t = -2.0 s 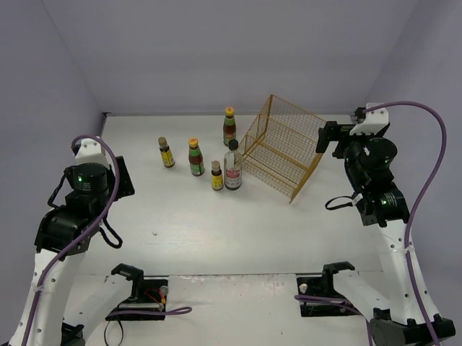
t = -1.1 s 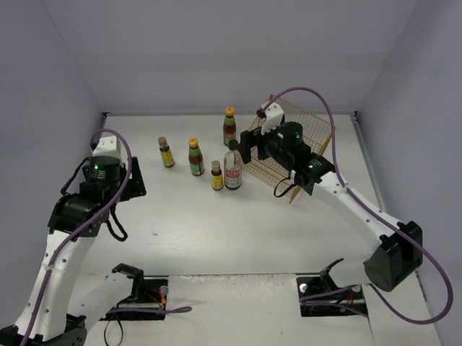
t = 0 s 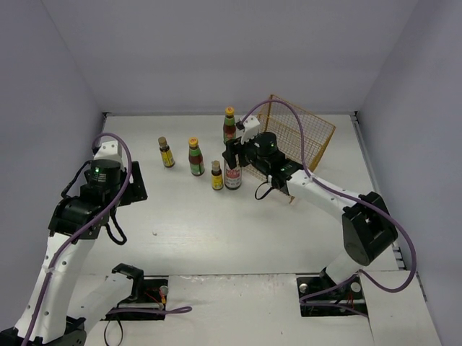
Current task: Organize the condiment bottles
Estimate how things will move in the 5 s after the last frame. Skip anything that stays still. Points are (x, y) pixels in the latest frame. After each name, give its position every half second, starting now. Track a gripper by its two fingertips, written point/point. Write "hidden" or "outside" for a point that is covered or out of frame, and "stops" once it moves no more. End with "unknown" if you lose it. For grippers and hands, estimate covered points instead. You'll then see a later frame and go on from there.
tall clear bottle with black cap: (232, 167) (240, 168) (260, 120) (297, 101) (303, 105) (298, 118) (293, 131) stops
robot's left gripper: (119, 192)/(142, 187) (120, 192)/(143, 187) (126, 189)/(148, 185) (129, 187)/(151, 183) (129, 186)/(152, 183) (131, 187)/(153, 183) stops
robot's right gripper: (223, 155)/(236, 148) (232, 156)/(238, 152) (244, 99)/(252, 95) (296, 74)/(305, 72) (307, 73)/(315, 72) (295, 104)/(303, 102) (290, 116)/(298, 115) (282, 111)/(304, 105) (268, 81)/(296, 70) (224, 114)/(245, 102) (216, 119)/(235, 110)

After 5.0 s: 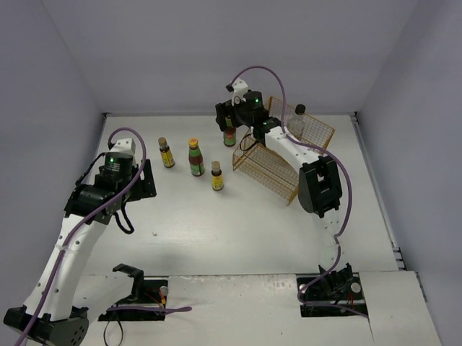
green-label sauce bottle with yellow cap: (230, 128) (229, 127) (235, 119) (253, 107) (263, 126) (268, 124) (262, 136) (263, 142) stops
robot's right gripper: (216, 119)/(235, 110) (221, 118)/(227, 116) (224, 111)/(231, 108) (249, 98)/(258, 92) (256, 114)/(264, 110) (260, 113)/(268, 109) (256, 127)/(263, 123) (254, 131)/(265, 126) (248, 114)/(269, 102) (197, 141)/(215, 123) (186, 157)/(205, 144)

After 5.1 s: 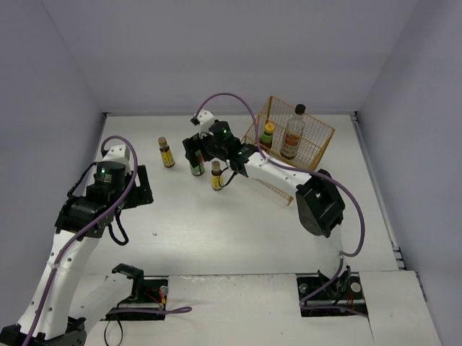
green-label sauce bottle with yellow cap: (196, 158) (195, 156) (194, 153) (225, 120) (286, 131) (296, 141) (293, 155) (292, 160) stops
robot's left gripper: (128, 196)/(150, 192) (126, 197)/(149, 193) (125, 196)/(148, 192) (126, 188)/(148, 185) (130, 185)/(152, 182) (132, 184)/(154, 182) (134, 188)/(156, 185) (135, 189)/(157, 186) (135, 189)/(157, 186) (136, 189)/(157, 186) (131, 192)/(153, 189)
robot's right gripper: (186, 156)/(205, 144) (188, 152)/(196, 148) (186, 149)/(193, 143) (218, 110)/(229, 103) (283, 127)/(294, 124) (292, 132)/(302, 130) (288, 148)/(298, 146) (286, 154)/(298, 152) (284, 124)/(308, 118) (219, 144)/(240, 128) (205, 169)/(221, 156)

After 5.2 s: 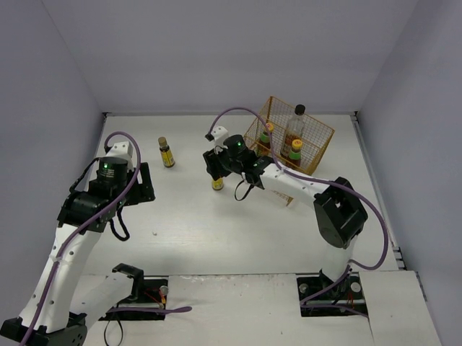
small yellow-label bottle: (217, 176) (227, 167) (240, 157) (252, 149) (251, 157) (255, 156) stops
small yellow-label bottle: (166, 153) (166, 153) (166, 153) (166, 153) (166, 153) (166, 153) (166, 153) (166, 153) hidden (174, 152) (186, 159)
robot's left gripper: (130, 193)/(152, 190) (130, 193)/(152, 190) (131, 192)/(153, 189) (132, 191)/(153, 187) (134, 190)/(156, 187) (144, 176)/(164, 173) (155, 164)/(173, 163) (157, 162)/(174, 159) (161, 152)/(177, 149) (167, 154)/(175, 153) (191, 153)/(198, 156)
robot's right gripper: (208, 171)/(217, 164) (213, 161)/(218, 157) (242, 126)/(249, 122) (248, 144)/(254, 141) (246, 149)/(251, 146) (238, 151)/(257, 140) (245, 135)/(267, 122) (251, 148)/(274, 134) (252, 151)/(275, 138) (253, 152)/(275, 139) (241, 146)/(260, 132)

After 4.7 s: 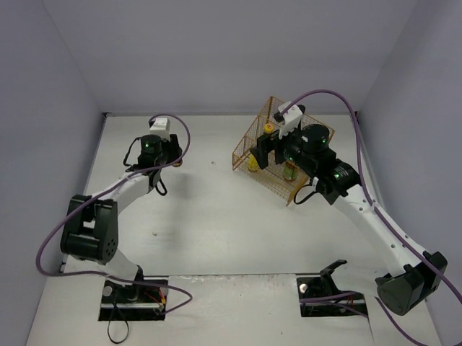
small yellow-label bottle: (174, 152) (192, 163) (189, 179) (199, 191) (217, 187) (220, 187) (220, 187) (220, 187) (220, 187) (221, 187) (229, 177)
robot's left gripper: (173, 149)/(182, 149) (198, 161)/(204, 165) (196, 178)/(201, 185) (208, 186)/(214, 192) (223, 183)/(229, 188) (219, 184)/(232, 191) (215, 175)/(230, 183) (201, 169)/(219, 175) (151, 193)/(171, 192) (141, 202)/(161, 201) (141, 200)/(162, 200)
robot's right gripper: (251, 150)/(272, 136) (226, 147)/(244, 132) (205, 150)/(220, 135) (230, 162)/(247, 149) (255, 162)/(276, 150) (260, 168)/(281, 157) (261, 169)/(283, 158) (243, 175)/(264, 163) (218, 182)/(237, 171) (213, 181)/(222, 176) (224, 169)/(230, 165)

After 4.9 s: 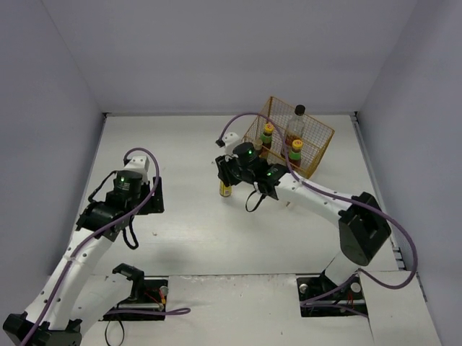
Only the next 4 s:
small yellow-label bottle: (225, 181) (261, 144) (276, 164) (280, 175) stops
robot's left gripper: (141, 201)/(162, 201) (145, 199)/(165, 198) (147, 198)/(167, 198) (147, 198)/(167, 198) (146, 198)/(167, 198) (146, 198)/(166, 198) (125, 189)/(147, 187) (104, 206)/(128, 203) (102, 210)/(126, 205)
robot's right gripper: (220, 175)/(225, 172) (258, 138)/(265, 136) (272, 161)/(278, 159) (276, 167)/(283, 165) (273, 166)/(280, 164) (270, 153)/(292, 148) (299, 144)/(328, 143) (329, 167)/(361, 167) (343, 178)/(376, 184)

